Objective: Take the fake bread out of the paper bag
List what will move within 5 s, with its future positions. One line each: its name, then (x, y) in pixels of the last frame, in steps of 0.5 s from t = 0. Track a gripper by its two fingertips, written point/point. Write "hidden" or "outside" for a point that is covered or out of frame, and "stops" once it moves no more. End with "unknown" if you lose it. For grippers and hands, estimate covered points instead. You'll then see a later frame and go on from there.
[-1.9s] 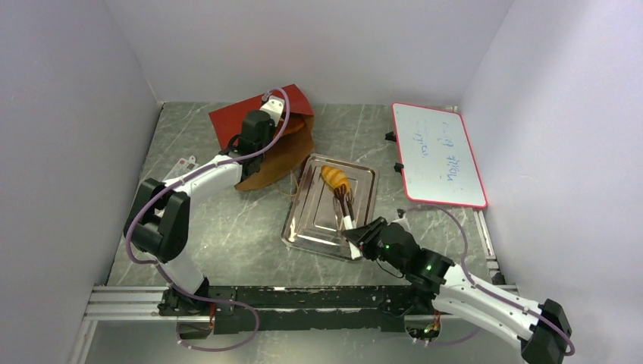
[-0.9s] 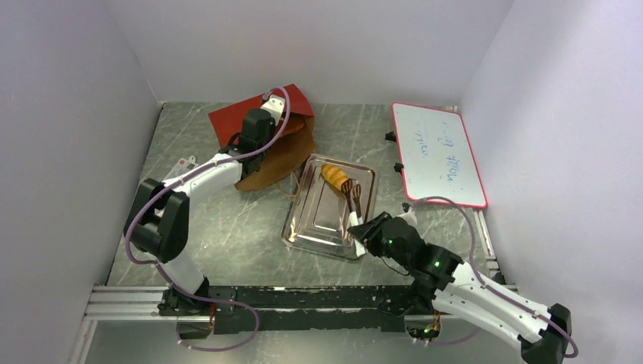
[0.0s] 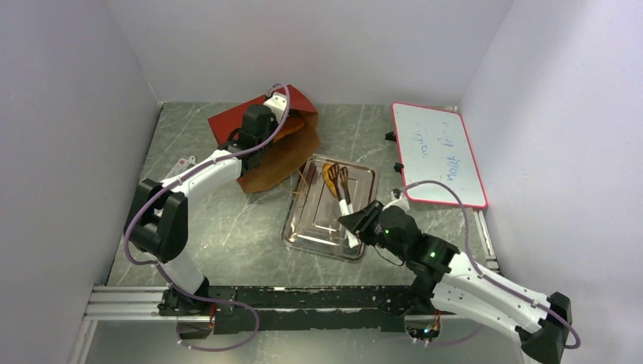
white-handled tongs: (346, 205) (311, 195) (301, 183) (296, 173) (296, 168) (296, 164) (294, 162) (298, 161) (299, 165) stops
robot's right gripper: (341, 219)/(346, 223) (308, 209)/(313, 213) (292, 189)/(297, 194) (293, 184)/(297, 190) (293, 180)/(298, 186) (293, 176)/(297, 183) (290, 172)/(294, 178) (295, 173)/(298, 178) (297, 178)/(300, 182) stops

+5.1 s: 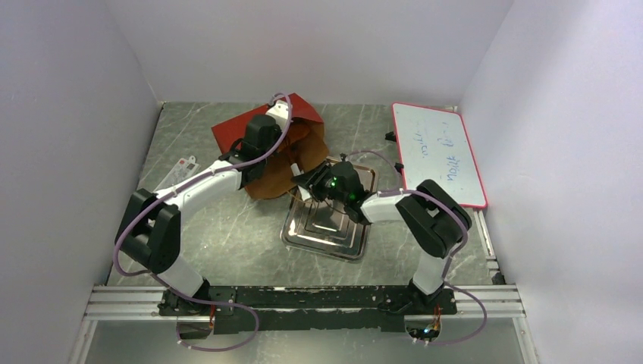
red paper bag: (272, 144) (272, 146) (272, 145) (268, 136) (264, 132) stops
white-handled tongs: (295, 167) (293, 159) (297, 162) (302, 164) (322, 172) (346, 199) (341, 217) (335, 220) (337, 224) (343, 223) (343, 211)
long orange baguette: (282, 140) (279, 139) (280, 140) (286, 138) (299, 141) (324, 170) (321, 198) (314, 200) (314, 205) stops
robot's left gripper: (270, 134)/(270, 134) (272, 138)/(272, 138) (270, 135)/(271, 136) (265, 128)/(265, 128) (266, 128)/(266, 128) (259, 122)/(259, 122) stops
robot's right gripper: (293, 179)/(297, 185) (291, 169)/(295, 176) (294, 172)/(296, 176) (301, 176)/(304, 179) (321, 189)/(324, 191) (346, 215)/(350, 218) (343, 233)/(348, 236) (334, 232)/(339, 236) (338, 237)/(344, 242) (343, 237)/(350, 241) (343, 226)/(349, 230)

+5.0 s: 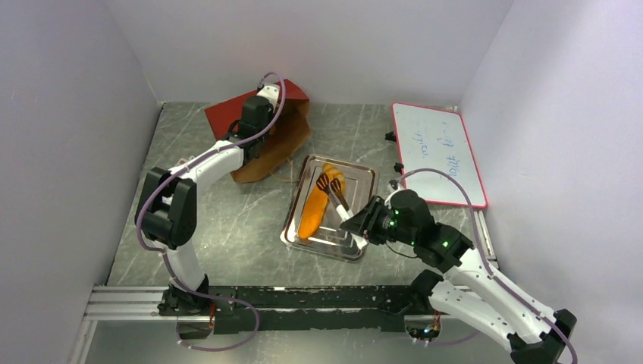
red paper bag: (261, 129) (261, 130) (261, 132) (261, 136) (260, 140) (259, 142) (260, 143) (260, 144) (259, 143) (260, 140) (257, 138)
white-handled tongs: (343, 210) (319, 198) (292, 184) (276, 175) (266, 167) (266, 164) (265, 162) (264, 160) (269, 162) (282, 164) (296, 165)
golden croissant: (265, 130) (266, 130) (266, 133) (266, 135) (266, 139) (265, 141) (264, 141) (263, 141) (264, 140) (269, 137) (278, 134)
robot's right gripper: (342, 226)/(349, 230) (319, 214)/(325, 218) (292, 196)/(298, 199) (271, 187)/(278, 189) (266, 178)/(272, 181) (267, 178)/(275, 181) (266, 174)/(274, 176) (264, 172)/(270, 174) (268, 175)/(274, 177) (281, 178)/(287, 180) (296, 180)/(302, 182)

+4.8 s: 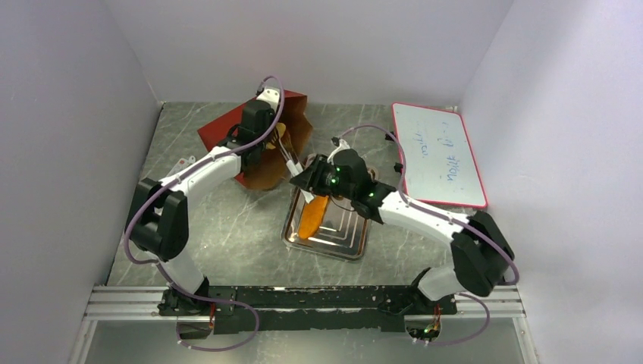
white-handled tongs: (291, 165) (314, 168) (334, 174) (352, 183) (363, 196) (357, 201) (350, 204) (344, 206) (339, 206) stops
golden croissant: (272, 136) (295, 133) (326, 137) (353, 148) (369, 166) (364, 171) (358, 174) (355, 177) (353, 180) stops
robot's right gripper: (292, 181)/(298, 183) (313, 183)/(320, 184) (332, 197)/(341, 198) (349, 209)/(359, 209) (359, 221)/(369, 221) (358, 227)/(367, 227) (349, 228)/(357, 227) (341, 228)/(353, 227) (334, 224)/(347, 223) (330, 219)/(343, 217) (333, 232)/(353, 229)

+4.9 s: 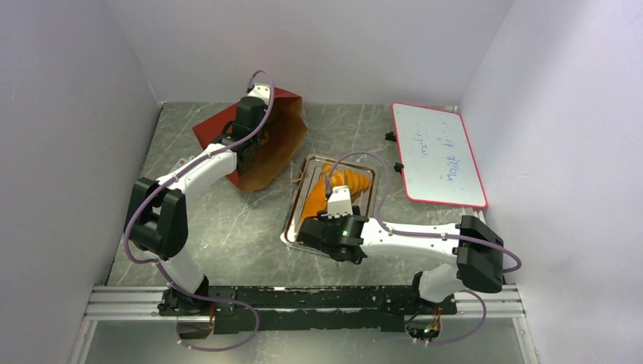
white-handled tongs: (339, 208) (338, 210) (337, 211) (337, 209) (338, 206) (339, 205) (340, 204) (338, 201) (330, 196) (311, 188) (293, 181)
robot's right gripper: (334, 231)/(353, 228) (328, 235)/(347, 231) (331, 236)/(348, 233) (332, 234)/(344, 231) (332, 231)/(344, 229) (332, 227)/(343, 226) (331, 223)/(343, 222) (333, 218)/(343, 217) (325, 209)/(333, 208) (303, 204)/(311, 203) (287, 192)/(293, 193)

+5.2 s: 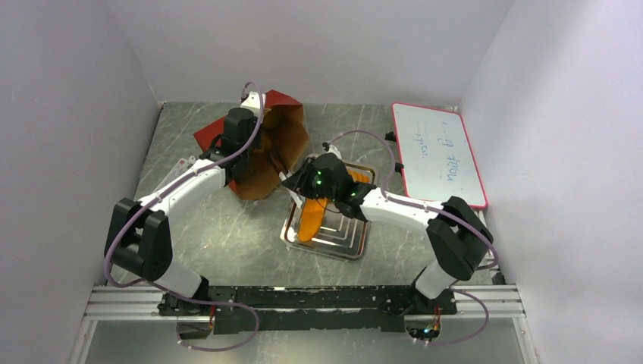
white-handled tongs: (283, 177) (279, 184) (277, 182) (275, 178) (273, 173) (269, 168) (269, 170) (272, 169) (287, 176) (320, 193) (354, 211)
bread slice: (256, 142) (257, 144) (257, 145) (257, 145) (258, 146) (257, 144) (256, 145) (257, 145) (269, 145) (296, 154) (331, 170)
robot's right gripper: (284, 183)/(289, 186) (281, 187)/(285, 192) (276, 185)/(279, 193) (276, 180)/(277, 189) (275, 176)/(276, 185) (271, 172)/(272, 180) (271, 176)/(271, 179) (271, 171)/(272, 175) (287, 186)/(289, 190) (323, 200)/(325, 203) (358, 218)/(360, 221)

